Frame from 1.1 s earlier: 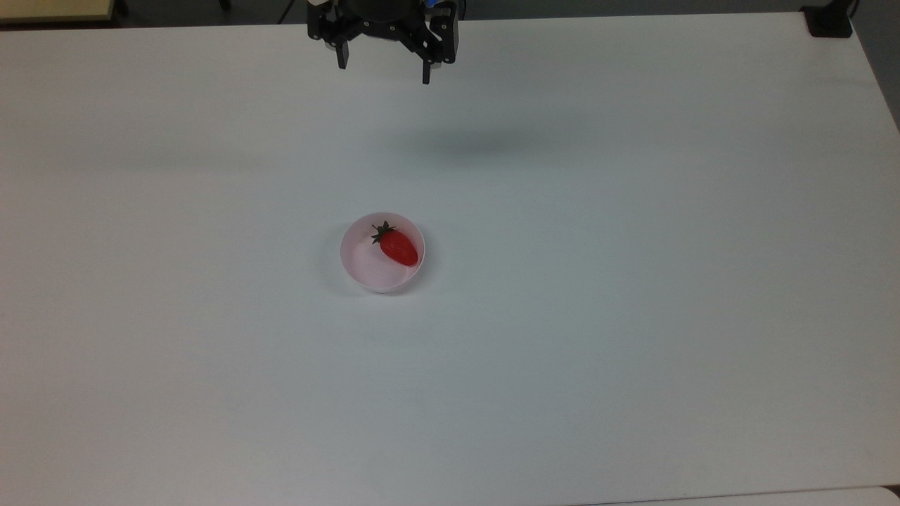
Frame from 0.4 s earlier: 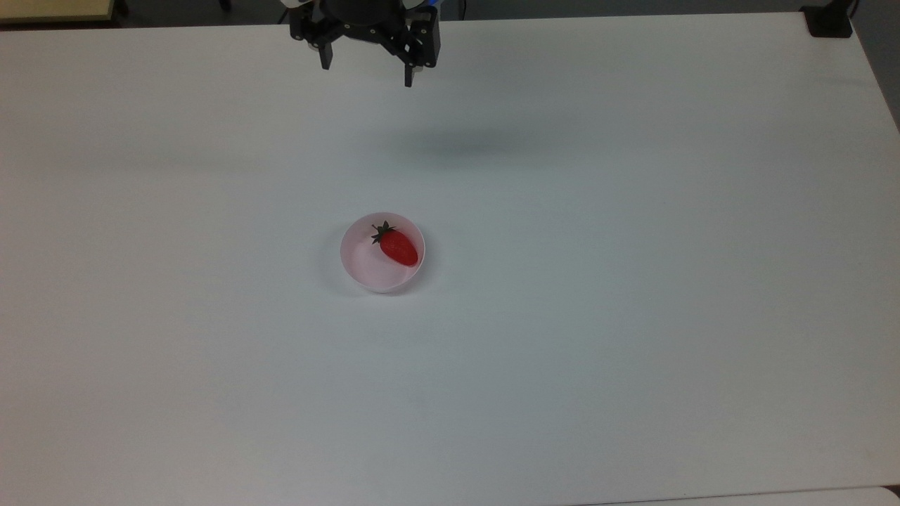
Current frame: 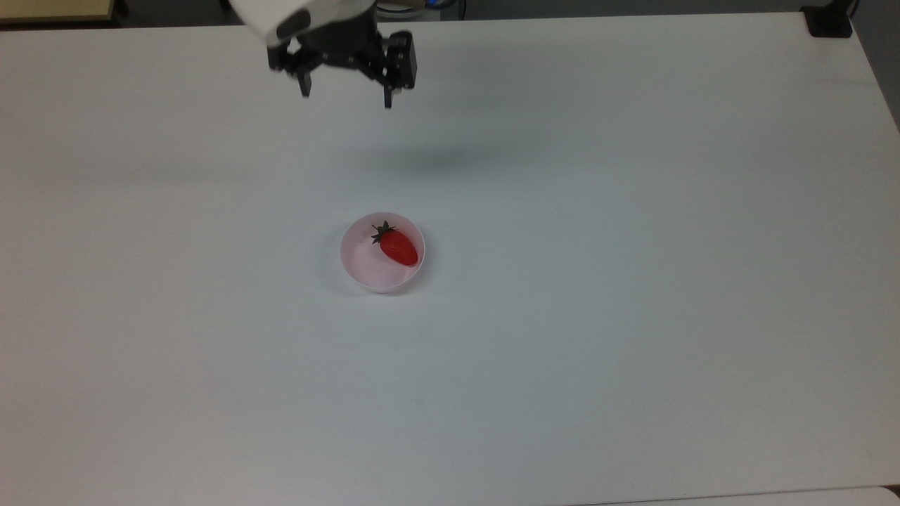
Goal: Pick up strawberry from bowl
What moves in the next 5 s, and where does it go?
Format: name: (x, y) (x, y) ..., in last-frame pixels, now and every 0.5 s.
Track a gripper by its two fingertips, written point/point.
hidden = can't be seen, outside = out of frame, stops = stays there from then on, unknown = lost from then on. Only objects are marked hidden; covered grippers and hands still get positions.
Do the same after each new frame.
red strawberry: (397, 246) (397, 246) (397, 246) (397, 246) (397, 246) (395, 247) (394, 249) (395, 249) (390, 250) (384, 247) (378, 243)
gripper: (313, 90)/(385, 100) (322, 201)/(383, 205) (338, 221)/(389, 225) (351, 232)/(398, 237) (361, 235)/(405, 238) (367, 237)/(405, 240) (375, 237)/(390, 238) (359, 225)/(406, 230) (361, 237)/(407, 246) (367, 242)/(405, 249) (369, 235)/(396, 241)

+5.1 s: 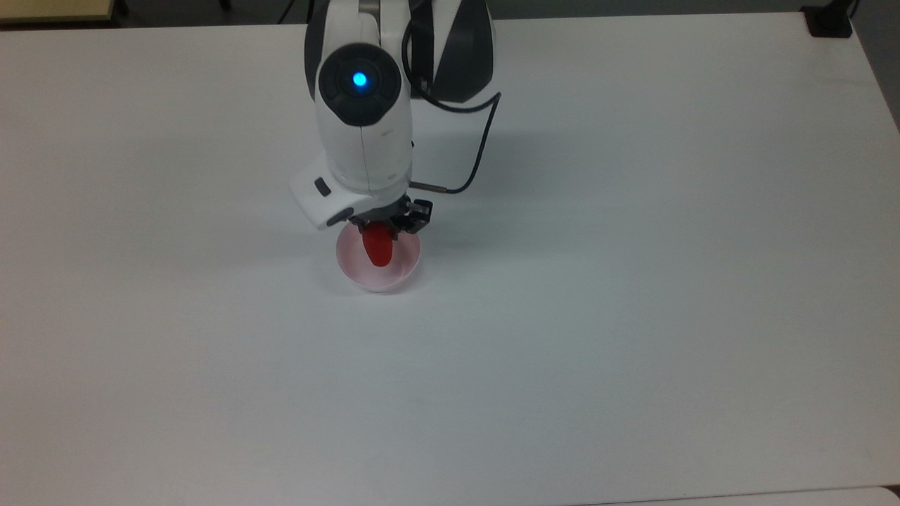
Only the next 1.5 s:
red strawberry: (377, 242) (302, 225) (263, 227) (254, 225)
gripper: (367, 228)/(395, 233) (299, 208)/(327, 213) (248, 212)/(282, 220) (222, 177)/(285, 193)

